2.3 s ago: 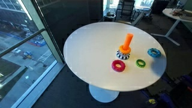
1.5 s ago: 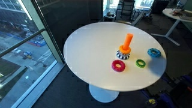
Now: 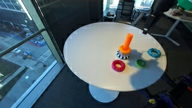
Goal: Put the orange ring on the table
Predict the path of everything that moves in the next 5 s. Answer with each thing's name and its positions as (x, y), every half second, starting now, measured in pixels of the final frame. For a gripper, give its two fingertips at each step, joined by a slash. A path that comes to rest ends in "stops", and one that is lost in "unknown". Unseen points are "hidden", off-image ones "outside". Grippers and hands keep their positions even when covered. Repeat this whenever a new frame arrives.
gripper: (152, 28)/(145, 34) (147, 33)/(139, 39) (147, 35)/(139, 40) (140, 41)/(133, 45) (136, 47)/(129, 52) (134, 50)/(127, 54) (132, 50)/(124, 54) (132, 49)/(123, 52) (132, 48)/(123, 51) (132, 49)/(123, 52) (131, 48)/(122, 52)

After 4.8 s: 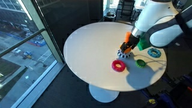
orange ring: (126, 49) (125, 48) (124, 47) (125, 44) (125, 40) (126, 35) (126, 32) (126, 31) (128, 35) (131, 43) (135, 50)
orange peg with striped base: (126, 47) (125, 46) (125, 45) (124, 45) stops
gripper: (132, 49)/(123, 52) (130, 48)/(121, 51) (128, 48)/(122, 50) (129, 46)/(122, 48) (129, 42)/(122, 44) (130, 37)/(122, 38) (131, 33)/(123, 34) (131, 32)/(123, 33) (133, 37)/(126, 39) (139, 43)/(133, 46) (140, 50)/(135, 54)

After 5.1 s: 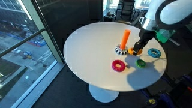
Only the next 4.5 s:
orange ring: (135, 51) (133, 55) (131, 60) (132, 61) stops
gripper: (140, 51)/(135, 55) (139, 56)/(134, 61) (136, 57)/(132, 63) (137, 56)/(132, 64) (139, 56)/(134, 63) (143, 54)/(138, 60) (145, 45)/(138, 51) (155, 34)/(145, 38) (165, 23)/(153, 28) unknown

